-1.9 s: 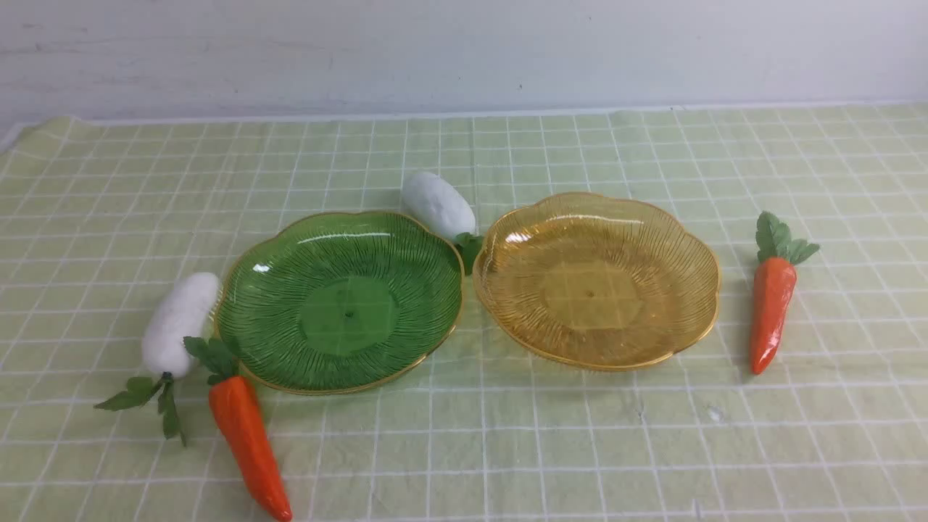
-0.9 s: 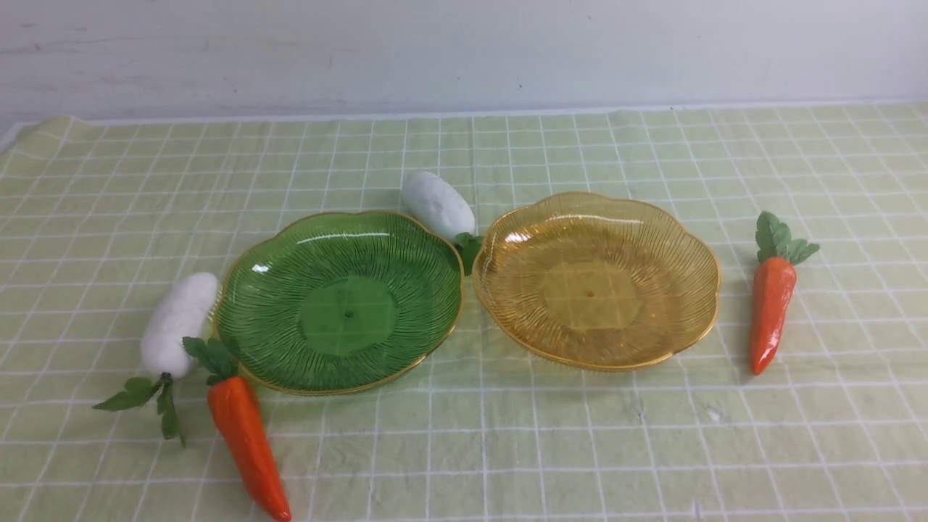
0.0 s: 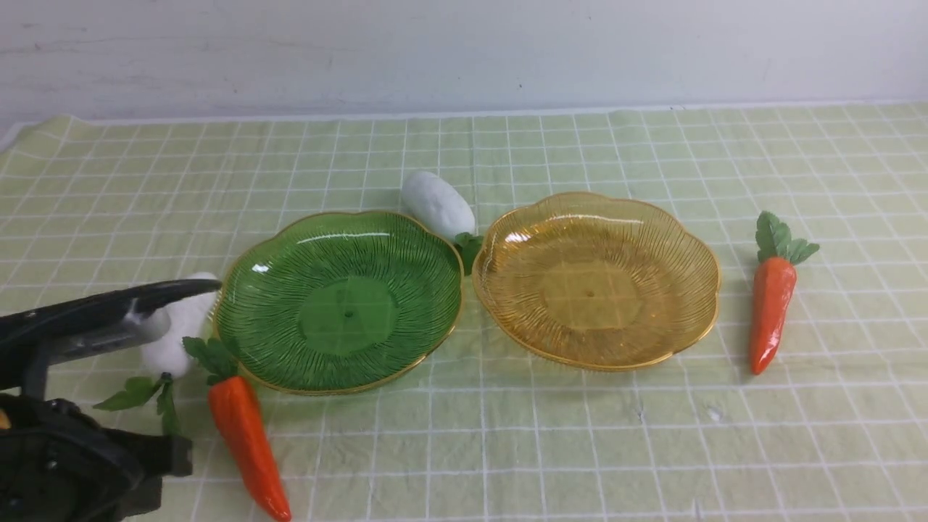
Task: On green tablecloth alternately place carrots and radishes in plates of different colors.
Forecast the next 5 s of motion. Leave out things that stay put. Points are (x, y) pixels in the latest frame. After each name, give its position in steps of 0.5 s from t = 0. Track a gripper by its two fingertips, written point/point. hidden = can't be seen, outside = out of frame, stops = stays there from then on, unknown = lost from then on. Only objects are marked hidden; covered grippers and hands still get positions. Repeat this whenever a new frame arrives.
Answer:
orange carrot: (244, 432) (244, 432) (242, 435) (245, 444) (262, 279) (314, 289) (324, 298) stops
orange carrot: (774, 291) (774, 291) (774, 291) (774, 291) (774, 291) (774, 291) (789, 218) (685, 221) (550, 246) (414, 272) (387, 277)
white radish: (174, 341) (174, 341) (174, 341) (174, 341) (174, 341) (174, 341) (174, 341) (174, 341) (174, 341) (174, 341) (310, 214)
robot's left gripper: (166, 487)/(166, 487) (195, 455)/(216, 451) (212, 457)/(271, 439) (234, 488)/(258, 483) (234, 305)/(258, 301) (291, 308)/(324, 304) (225, 236)/(246, 233) (94, 311)/(95, 311) (130, 319)/(194, 313) (136, 352)/(194, 350) (114, 264)/(161, 262)
robot's right gripper: outside outside outside (923, 366)/(923, 366) (874, 272)/(892, 274) (757, 291)/(809, 302) (790, 273)/(818, 278) (482, 206)/(506, 208) (382, 245)/(428, 249) (479, 40)/(526, 45) outside

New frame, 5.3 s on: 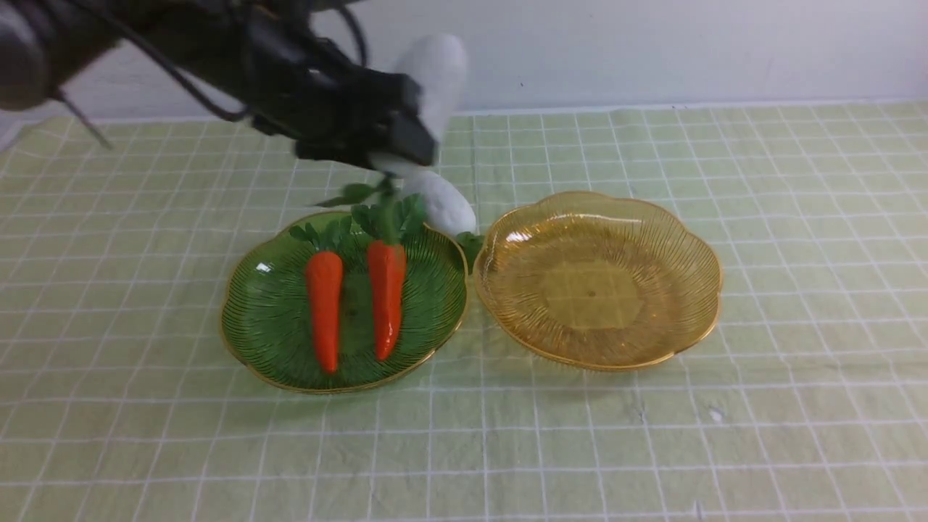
white radish: (412, 119) (541, 208) (579, 273) stops
robot's left gripper: (359, 157)/(402, 154) (554, 266)/(594, 269) (482, 202)/(509, 200) (243, 97)/(243, 97) (111, 77)/(111, 77) (220, 115)/(220, 115) (225, 153)/(225, 153) (234, 154)/(234, 154) (395, 154)/(396, 154) (405, 166)/(449, 159) (415, 190)/(461, 180)
robot's right gripper: outside outside outside (454, 134)/(493, 123) (465, 191)/(503, 170) (531, 99)/(532, 98) (482, 185)/(489, 173) (480, 209)/(503, 185) (655, 67)/(660, 66) (668, 115)/(668, 115) (666, 119)/(667, 119)

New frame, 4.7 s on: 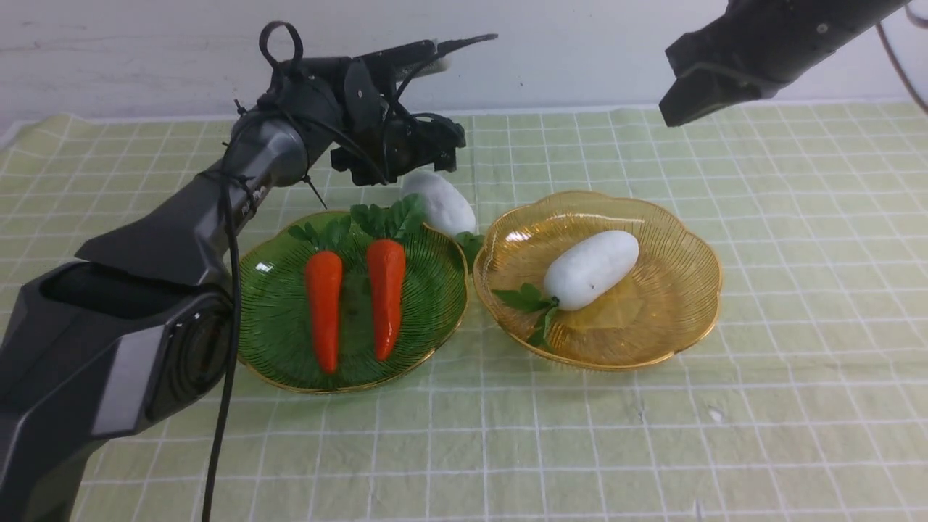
white radish: (581, 276) (581, 276) (581, 276) (580, 275) (572, 272) (564, 269) stops
white radish: (444, 212) (449, 209) (465, 188) (512, 157) (549, 219) (585, 280) (615, 329) stops
robot's left gripper: (404, 174)/(455, 165) (426, 189)/(466, 180) (401, 109)/(445, 102) (564, 138)/(609, 145) (616, 208)/(660, 226) (610, 215)/(654, 232) outside outside (88, 350)/(88, 350) outside outside
robot's right gripper: (667, 115)/(667, 115) (666, 119)/(667, 119) (666, 119)/(666, 119) (760, 44)/(760, 44) (823, 88)/(823, 88) (827, 82)/(827, 82) outside outside outside stops

